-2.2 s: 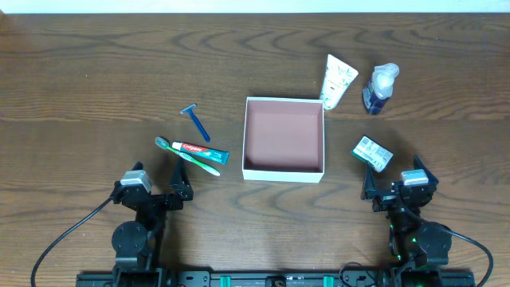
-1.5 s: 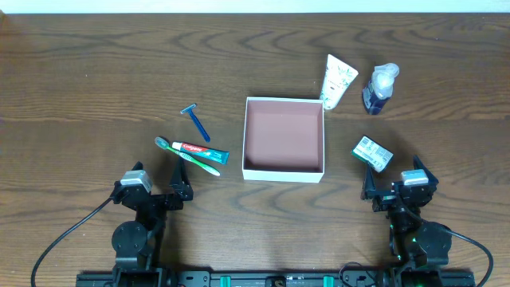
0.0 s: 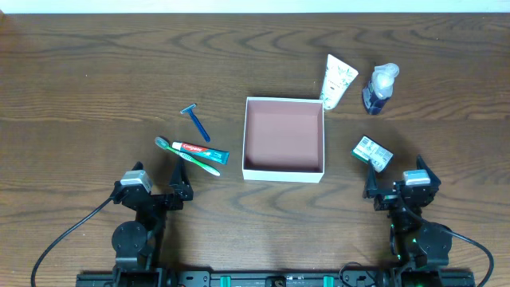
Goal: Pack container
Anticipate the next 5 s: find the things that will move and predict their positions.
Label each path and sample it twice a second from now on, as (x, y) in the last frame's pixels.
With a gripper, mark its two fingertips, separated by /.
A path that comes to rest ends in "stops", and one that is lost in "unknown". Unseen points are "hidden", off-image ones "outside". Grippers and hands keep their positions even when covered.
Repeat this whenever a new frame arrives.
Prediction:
white lotion tube: (336, 81) (336, 81) (336, 81) (336, 81) (336, 81) (336, 79) (335, 75) (329, 72) (309, 80) (273, 107) (262, 103)
robot's right gripper: (371, 161)/(416, 157) (362, 163)/(406, 153) (355, 143)/(399, 122) (339, 80)/(373, 63) (338, 81)/(364, 66) (338, 70)/(353, 61) (340, 63)/(340, 63) (342, 45)/(342, 45) (317, 69)/(317, 69) (274, 87)/(274, 87) (261, 86)/(261, 86)

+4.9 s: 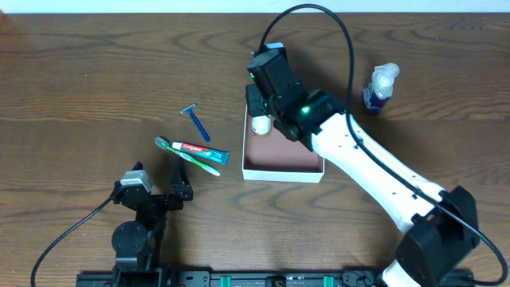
blue pump bottle: (379, 89) (379, 89) (379, 89) (379, 89) (379, 89) (378, 89) (377, 88) (369, 83) stops
robot's right gripper: (261, 87)/(261, 87) (260, 79)/(260, 79) (252, 83)/(252, 83) (241, 84)/(262, 82) (266, 65)/(296, 63) (381, 58)/(412, 62) (379, 76)/(406, 73) (362, 82)/(384, 75) (361, 65)/(385, 54) (364, 62)/(371, 59) (364, 61)/(371, 58)

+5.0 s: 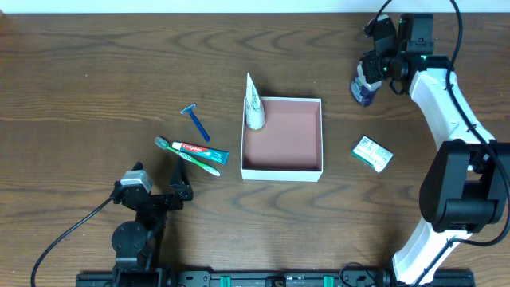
blue pump bottle: (369, 82) (350, 86) (319, 96) (290, 109) (279, 113) (277, 114) (274, 115) stops
robot's right gripper: (364, 61)/(371, 58) (362, 43)/(371, 42) (314, 72)/(323, 72) (286, 79)/(295, 79) (276, 87)/(284, 87) (275, 84)/(283, 84) (274, 88)/(282, 88) (271, 89)/(280, 89) (268, 89)/(282, 89) (263, 89)/(286, 89) (260, 90)/(289, 89)

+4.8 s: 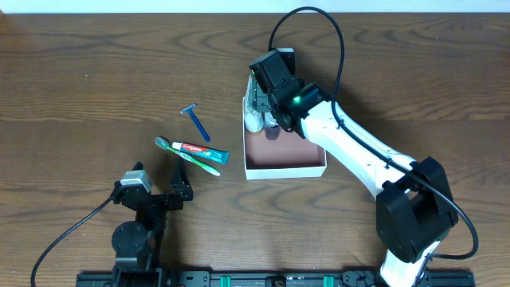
robot's right gripper: (261, 90)/(288, 89) (256, 91)/(292, 89) (254, 88)/(290, 85) (250, 85)/(285, 81) (250, 79)/(286, 74) (263, 65)/(303, 60) (302, 57)/(347, 55) (373, 110)/(416, 127) (358, 137)/(390, 160) (359, 137)/(389, 158) (359, 138)/(391, 154)

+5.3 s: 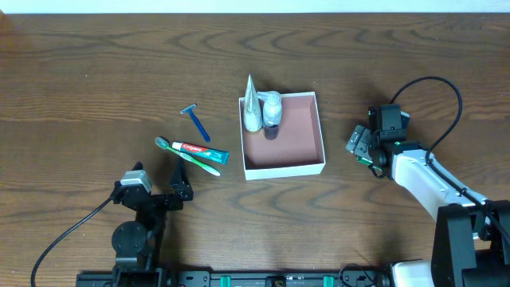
green and white soap packet: (373, 155) (368, 162) (366, 145) (354, 106) (317, 95) (303, 99) (299, 100) (297, 110) (296, 117) stops
robot's right gripper: (358, 140)/(391, 154) (354, 158)/(385, 169) (352, 152)/(382, 162) (349, 85)/(382, 94) (297, 85)/(330, 87) (285, 92)/(317, 93) (283, 94)/(315, 94) (281, 94)/(317, 94) (282, 92)/(318, 92) (389, 62)/(429, 79) (442, 115)/(478, 146)

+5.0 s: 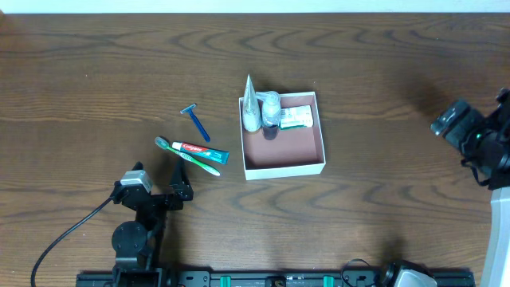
robot's left gripper: (141, 162)/(180, 159) (148, 165)/(186, 163) (147, 153)/(186, 144) (169, 139)/(199, 129) (172, 152)/(186, 136) (184, 154)/(204, 137) (188, 157)/(205, 142) (187, 161)/(204, 147) (184, 166)/(203, 154) (184, 155)/(203, 145) (186, 158)/(203, 150)
robot's right gripper: (442, 115)/(478, 146) (437, 124)/(474, 155) stops

